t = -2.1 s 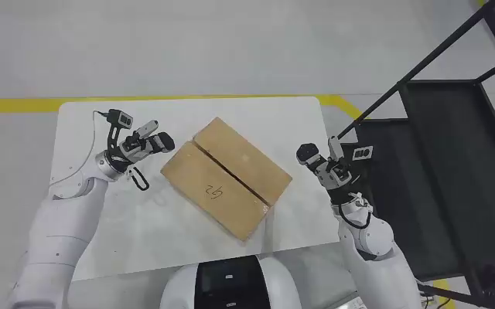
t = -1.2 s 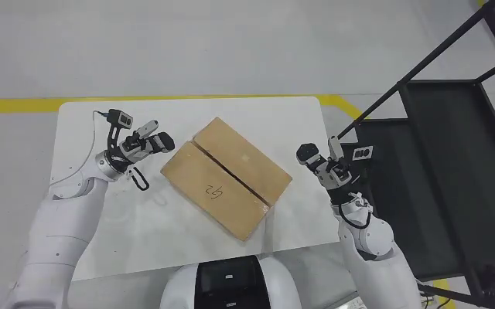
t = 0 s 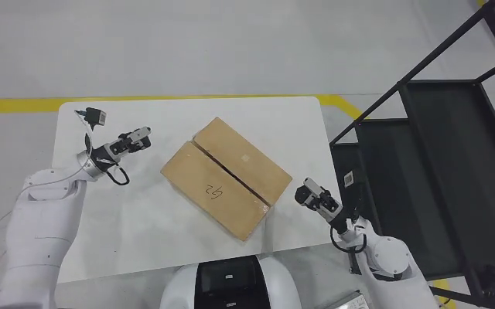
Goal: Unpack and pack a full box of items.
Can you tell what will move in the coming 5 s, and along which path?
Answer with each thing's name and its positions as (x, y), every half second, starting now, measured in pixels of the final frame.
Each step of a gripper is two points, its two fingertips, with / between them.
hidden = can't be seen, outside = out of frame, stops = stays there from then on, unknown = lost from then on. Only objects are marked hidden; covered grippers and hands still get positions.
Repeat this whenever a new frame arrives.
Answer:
robot's left gripper: (150, 134)/(148, 130) (145, 131)/(147, 125) (157, 146)/(163, 147) (172, 158)/(175, 160) (173, 181)/(175, 182) (174, 190)/(173, 189) (162, 166)/(153, 166) (163, 157)/(148, 158) (159, 157)/(144, 157) (160, 156)/(146, 158) (167, 159)/(152, 161)
robot's right gripper: (306, 179)/(297, 190) (301, 180)/(300, 191) (292, 178)/(295, 192) (292, 166)/(292, 180) (279, 153)/(281, 167) (270, 135)/(273, 150) (286, 145)/(287, 157) (282, 170)/(280, 178) (281, 165)/(280, 169) (273, 178)/(270, 183) (278, 234)/(268, 232)

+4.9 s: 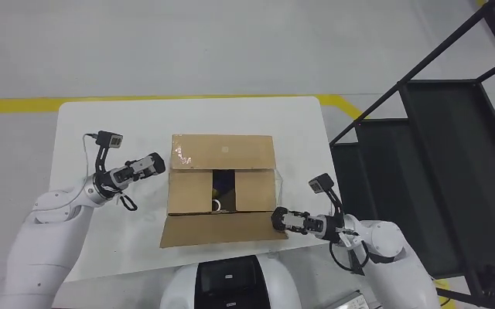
cardboard box: (222, 185) (222, 188) (222, 187) (221, 182) (220, 176) (219, 172) (220, 177) stops
robot's left gripper: (166, 159)/(150, 161) (172, 169)/(150, 167) (178, 168)/(158, 162) (182, 145)/(147, 135) (187, 102)/(159, 86) (179, 105)/(183, 92) (173, 113)/(182, 102) (146, 116)/(130, 101) (141, 163)/(132, 156) (141, 167)/(130, 160) (147, 169)/(144, 162)
robot's right gripper: (284, 219)/(272, 217) (253, 247)/(257, 246) (247, 234)/(252, 237) (244, 232)/(251, 236) (242, 224)/(250, 229) (247, 226)/(254, 231) (247, 221)/(253, 226) (249, 209)/(250, 218) (213, 181)/(233, 194) (212, 180)/(233, 193) (191, 184)/(218, 196)

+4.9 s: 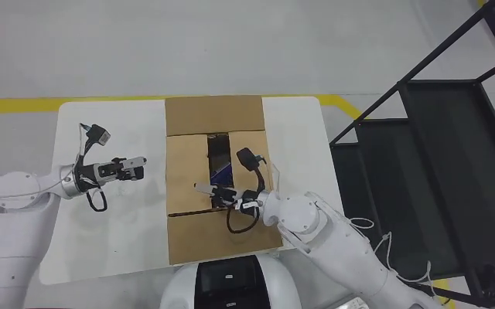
robot's left gripper: (147, 167)/(143, 161) (143, 156)/(131, 149) (127, 141)/(88, 136) (135, 149)/(121, 135) (146, 163)/(148, 147) (151, 156)/(153, 147) (195, 161)/(203, 163) (226, 154)/(244, 152) (248, 159)/(258, 162) (270, 176)/(276, 181) (257, 171)/(260, 174)
robot's right gripper: (194, 184)/(220, 196) (171, 187)/(198, 197) (117, 198)/(155, 199) (97, 212)/(144, 209) (141, 215)/(178, 214) (196, 208)/(216, 212) (250, 198)/(250, 211) (266, 207)/(260, 217) (252, 223)/(249, 228) (248, 218)/(251, 224) (274, 200)/(274, 213)

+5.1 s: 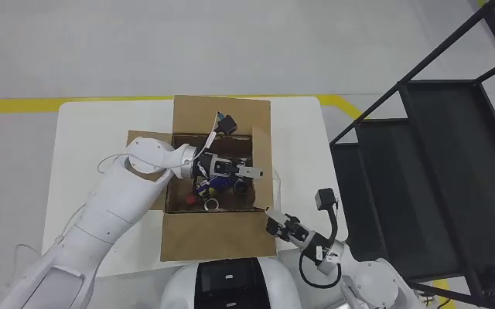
robot's left gripper: (256, 172)/(260, 174) (264, 175)/(269, 175) (236, 150)/(227, 146) (184, 153)/(169, 153) (165, 157)/(142, 156) (151, 158)/(124, 162) stops
robot's right gripper: (267, 208)/(269, 220) (240, 202)/(245, 215) (274, 189)/(273, 205) (290, 179)/(302, 201) (279, 172)/(294, 194) (229, 174)/(270, 176) (211, 172)/(257, 167) (211, 172)/(257, 167) (211, 172)/(257, 167) (212, 178)/(257, 168) (214, 186)/(254, 169)

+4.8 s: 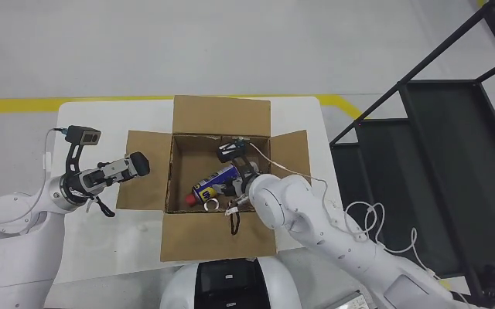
metal cylindrical sleeve: hidden (241, 188) (240, 187) (238, 184) (239, 178) (243, 169) (249, 165) (281, 156) (329, 151) (327, 157) (325, 161)
robot's right gripper: (211, 188)/(253, 169) (221, 188)/(260, 174) (222, 193)/(257, 182) (229, 186)/(243, 181) (233, 181)/(249, 175) (236, 171)/(252, 167) (236, 171)/(252, 167) (280, 150)/(297, 150) (326, 146)/(340, 151) (323, 156)/(337, 161) (323, 156)/(336, 161)

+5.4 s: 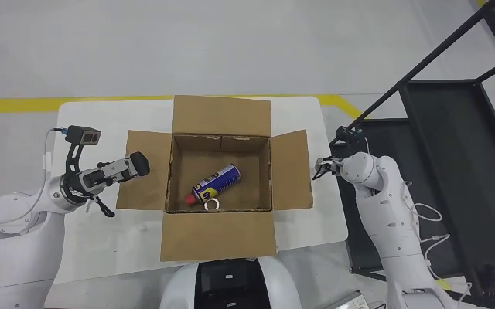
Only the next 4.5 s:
robot's right gripper: (318, 161)/(331, 165) (316, 161)/(328, 166) (307, 159)/(336, 171) (318, 140)/(351, 156) (299, 142)/(334, 144) (297, 145)/(333, 146) (254, 170)/(286, 141) (246, 192)/(267, 153) (238, 192)/(249, 147) (230, 195)/(217, 153)

